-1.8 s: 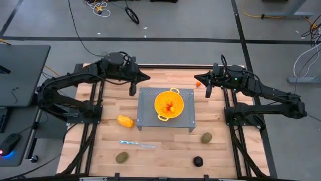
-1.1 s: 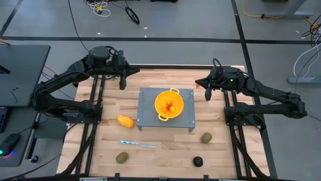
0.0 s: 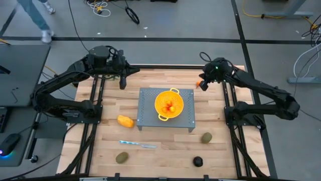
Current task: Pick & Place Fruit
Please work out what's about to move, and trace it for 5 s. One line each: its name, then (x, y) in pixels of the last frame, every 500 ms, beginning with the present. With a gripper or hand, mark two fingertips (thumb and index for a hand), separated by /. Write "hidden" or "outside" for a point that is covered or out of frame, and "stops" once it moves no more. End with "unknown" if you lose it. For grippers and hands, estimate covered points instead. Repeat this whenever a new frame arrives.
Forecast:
human hand: outside outside (7, 72)/(2, 83) (14, 61)/(10, 69) (24, 19)/(30, 22) outside outside outside outside outside outside
robot's left gripper: (140, 70)/(140, 70) (139, 71)/(139, 71) (137, 69)/(137, 69) (134, 62)/(134, 62) stops
robot's right gripper: (199, 75)/(199, 75) (198, 78)/(198, 78) (199, 80)/(199, 80) (199, 80)/(200, 79) (198, 83)/(202, 78) (198, 81)/(204, 78) (198, 83)/(204, 80) (195, 84)/(202, 82) stops

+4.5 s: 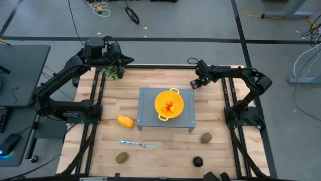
small orange fruit: hidden hidden hidden hidden hidden hidden (196, 71) (186, 78) (182, 83) (179, 85) (176, 87)
robot's left gripper: (134, 60)/(134, 60) (134, 61)/(134, 61) (135, 61)/(135, 61) (139, 63)/(139, 63) (142, 69)/(142, 69) stops
robot's right gripper: (197, 84)/(200, 83) (198, 84)/(201, 83) (201, 76)/(204, 74) (200, 75)/(203, 73) (199, 76)/(202, 74) (196, 69)/(199, 66) (194, 71)/(197, 68) (182, 81)/(184, 77) (179, 84)/(180, 80) (175, 88)/(176, 84) (172, 88)/(173, 84)

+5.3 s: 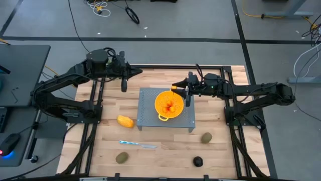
small orange fruit: (174, 87) (174, 90) (170, 101) (167, 112) stops
robot's left gripper: (142, 71)/(142, 71) (142, 72)/(142, 72) (142, 72)/(142, 72) (142, 73)/(142, 73) (142, 74)/(142, 74) (140, 75)/(140, 75) (139, 74)/(139, 74) (138, 74)/(138, 74) (139, 75)/(139, 75) (139, 86)/(139, 86) (124, 83)/(124, 83)
robot's right gripper: (171, 90)/(172, 85) (171, 93)/(172, 88) (171, 94)/(172, 88) (171, 95)/(172, 88) (171, 99)/(171, 92) (171, 97)/(171, 95) (172, 95)/(172, 94) (182, 98)/(182, 98) (189, 97)/(189, 97) stops

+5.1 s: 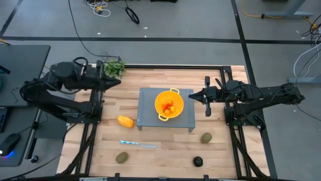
robot's left gripper: (121, 82)/(121, 82) (124, 85)/(124, 86) (119, 88)/(119, 88) (116, 86)/(116, 86) stops
robot's right gripper: (189, 96)/(189, 96) (189, 97)/(189, 97) (189, 98)/(189, 98) (190, 106)/(190, 106) (195, 119)/(195, 119) (197, 124)/(197, 124) (198, 138)/(198, 138) (202, 145)/(202, 145) (207, 146)/(206, 143) (211, 148)/(205, 139) (210, 146)/(203, 136)

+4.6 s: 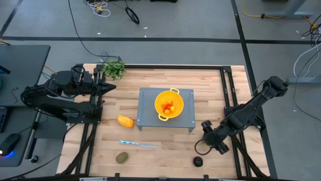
brown kiwi: hidden hidden (207, 138) (207, 138) (207, 138) (206, 138) (206, 138) (206, 138) (205, 138) (201, 140) (200, 141)
robot's right gripper: (210, 147)/(204, 137) (209, 145)/(203, 136) (210, 143)/(204, 134) (209, 143)/(202, 134) (209, 142)/(203, 134) (209, 143)/(202, 134) (209, 143)/(203, 136) (209, 143)/(203, 136) (208, 144)/(203, 136) (203, 145)/(198, 137) (203, 147)/(198, 138)

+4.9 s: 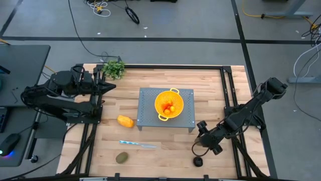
brown kiwi: (200, 141) (202, 143) (199, 143) (195, 141) (191, 133) (192, 124) (189, 99) (192, 90) (195, 81) (189, 80) (179, 84)
robot's right gripper: (203, 146)/(198, 138) (206, 149)/(200, 140) (201, 147)/(196, 138) (199, 149)/(194, 138) (192, 140)/(189, 128) (192, 130)/(190, 118) (188, 106)/(188, 94) (189, 95)/(190, 84) (195, 84)/(197, 73) (188, 85)/(189, 74) (176, 92)/(177, 82)

